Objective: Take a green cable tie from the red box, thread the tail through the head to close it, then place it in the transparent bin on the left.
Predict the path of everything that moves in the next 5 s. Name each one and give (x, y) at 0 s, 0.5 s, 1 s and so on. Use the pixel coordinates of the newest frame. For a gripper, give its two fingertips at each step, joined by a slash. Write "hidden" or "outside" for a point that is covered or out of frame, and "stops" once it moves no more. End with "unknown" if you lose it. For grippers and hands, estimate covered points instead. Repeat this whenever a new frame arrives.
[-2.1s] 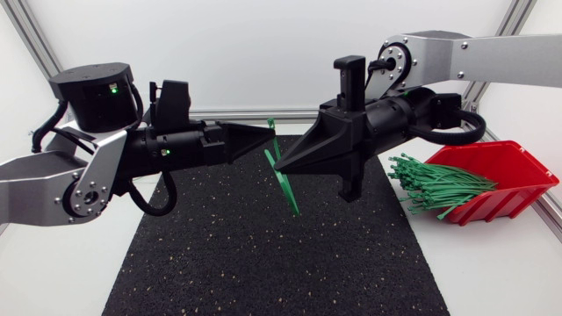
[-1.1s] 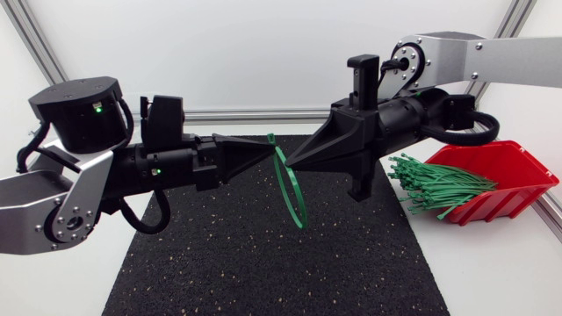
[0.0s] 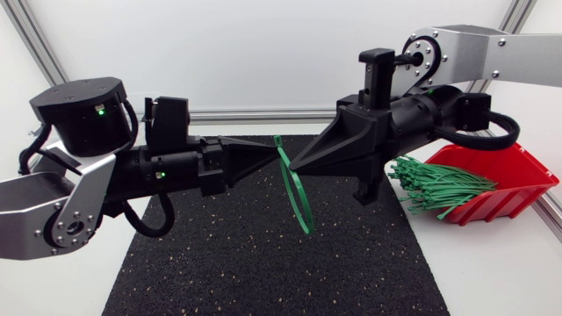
green cable tie: (295, 186) (294, 188) (294, 190) (296, 193) stops
robot's left gripper: (283, 154)/(283, 154) (285, 155)/(285, 155) (286, 154)/(286, 154) (283, 160)/(283, 160) (283, 162)/(283, 162) (282, 165)/(283, 165) (284, 168)/(285, 168) (284, 167)/(284, 167) (285, 167)/(285, 167) (285, 167)/(285, 167) (285, 161)/(285, 161)

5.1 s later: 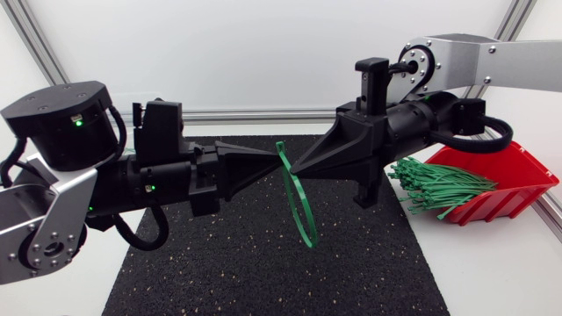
robot's left gripper: (285, 161)/(285, 162) (287, 163)/(288, 163) (290, 167)/(290, 167) (288, 176)/(288, 176) (288, 181)/(288, 181) (279, 156)/(279, 156) (286, 161)/(286, 161) (285, 166)/(285, 166) stops

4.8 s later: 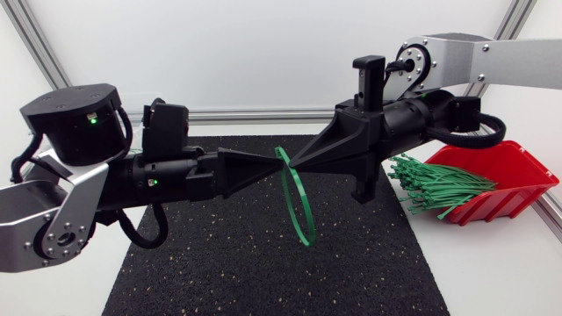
green cable tie: (297, 197) (298, 198) (298, 199) (299, 199) (299, 199) (300, 201) (307, 211) (306, 214) (302, 214) (298, 208) (298, 208)
robot's left gripper: (284, 166)/(284, 167) (284, 167)/(284, 167) (286, 168)/(286, 168) (287, 169)/(287, 169) (285, 168)/(285, 168) (287, 168)/(287, 168) (298, 184)/(298, 184) (298, 184)/(298, 185) (295, 188)/(295, 189) (283, 178)/(283, 179) (281, 175)/(282, 175)
robot's right gripper: (288, 169)/(288, 169) (287, 172)/(287, 172) (287, 172)/(287, 172) (287, 172)/(287, 172) (288, 172)/(288, 172) (287, 172)/(287, 172) (289, 172)/(289, 172) (289, 172)/(289, 172) (282, 178)/(282, 178) (276, 173)/(280, 190) (293, 158)/(298, 185)

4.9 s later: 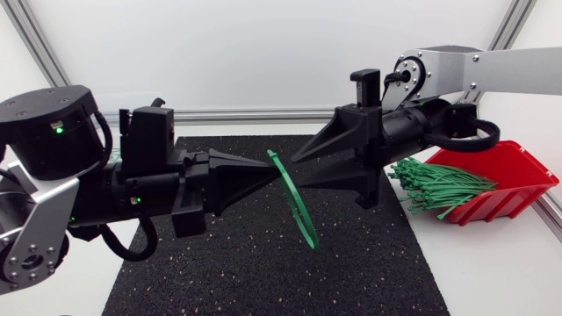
green cable tie: (296, 200) (305, 241) (301, 248) (306, 254) (301, 253) (280, 242) (202, 178) (110, 100) (112, 121) (115, 143) (118, 164)
robot's left gripper: (282, 174)/(282, 174) (296, 213)/(296, 213) (295, 219)/(295, 220) (293, 223)/(293, 223) (303, 249)/(303, 250) (286, 235)/(286, 235) (202, 187)/(202, 187) (96, 91)/(97, 91) (86, 91)/(90, 90) (95, 120)/(124, 116) (73, 113)/(114, 110)
robot's right gripper: (290, 163)/(294, 188) (293, 160)/(297, 187) (278, 193)/(284, 212) (281, 201)/(282, 205) (281, 208)/(281, 208) (279, 203)/(285, 219) (308, 187)/(330, 222) (338, 179)/(371, 188) (353, 186)/(388, 191) (359, 192)/(395, 197) (404, 162)/(440, 168)

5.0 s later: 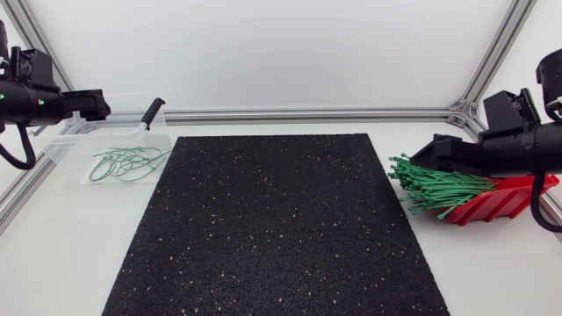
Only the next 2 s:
robot's left gripper: (73, 113)/(114, 110) (56, 142)/(103, 140) (57, 169)/(106, 167) (57, 183)/(107, 182) (69, 199)/(117, 201)
robot's right gripper: (404, 162)/(440, 168) (450, 165)/(494, 169) (461, 172)/(513, 173) (446, 186)/(498, 185) (439, 191)/(490, 190)

